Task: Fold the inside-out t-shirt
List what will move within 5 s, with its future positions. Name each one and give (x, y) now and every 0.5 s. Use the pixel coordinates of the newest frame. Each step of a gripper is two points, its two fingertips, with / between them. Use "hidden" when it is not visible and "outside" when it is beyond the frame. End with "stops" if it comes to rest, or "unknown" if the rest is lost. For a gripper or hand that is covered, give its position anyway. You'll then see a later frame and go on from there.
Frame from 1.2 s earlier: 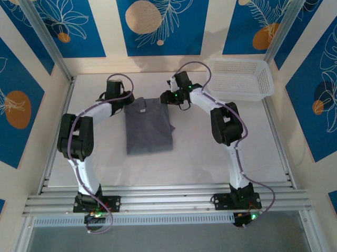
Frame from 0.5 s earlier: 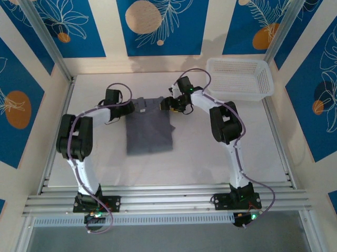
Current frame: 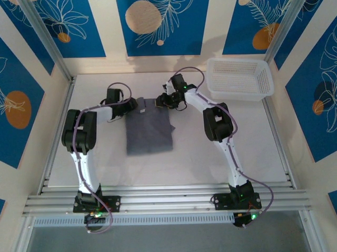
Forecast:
grey t-shirt: (148, 127) (148, 127) (134, 81) (133, 114) (145, 147) (150, 145) (150, 145) (150, 146) (146, 143) (136, 133) (123, 119)
robot's left gripper: (129, 109)/(136, 104) (136, 105)/(137, 104) (120, 71)/(120, 70) (122, 138)/(122, 137) (120, 146)/(121, 146) (131, 135)/(132, 135) (117, 131)/(126, 127) (134, 149)/(142, 147) (126, 134)/(142, 134) (111, 143)/(128, 139) (107, 141)/(118, 134)
robot's right gripper: (156, 106)/(161, 107) (156, 110)/(157, 110) (151, 69)/(152, 69) (157, 140)/(158, 140) (160, 137)/(161, 137) (164, 135)/(167, 135) (170, 124)/(176, 125) (164, 150)/(168, 150) (176, 150)/(180, 152) (129, 140)/(134, 140) (163, 132)/(171, 133)

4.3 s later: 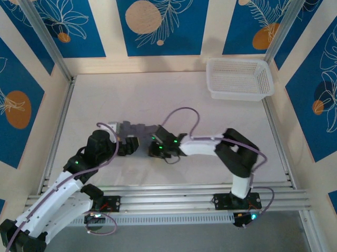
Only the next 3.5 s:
grey t-shirt: (141, 139) (128, 125) (115, 111) (100, 94) (94, 90) (91, 87) stops
robot's left gripper: (119, 139)/(136, 139) (106, 145)/(122, 138) (112, 130)/(117, 126) (104, 106)/(108, 101) (98, 97)/(104, 91) (78, 89)/(87, 79) (107, 111)/(125, 108) (97, 127)/(117, 128)
robot's right gripper: (151, 152)/(155, 153) (142, 134)/(150, 134) (174, 137)/(183, 139) (182, 132)/(190, 135) (190, 130)/(197, 134) (200, 126)/(208, 131) (223, 128)/(238, 135) (217, 124)/(234, 126)

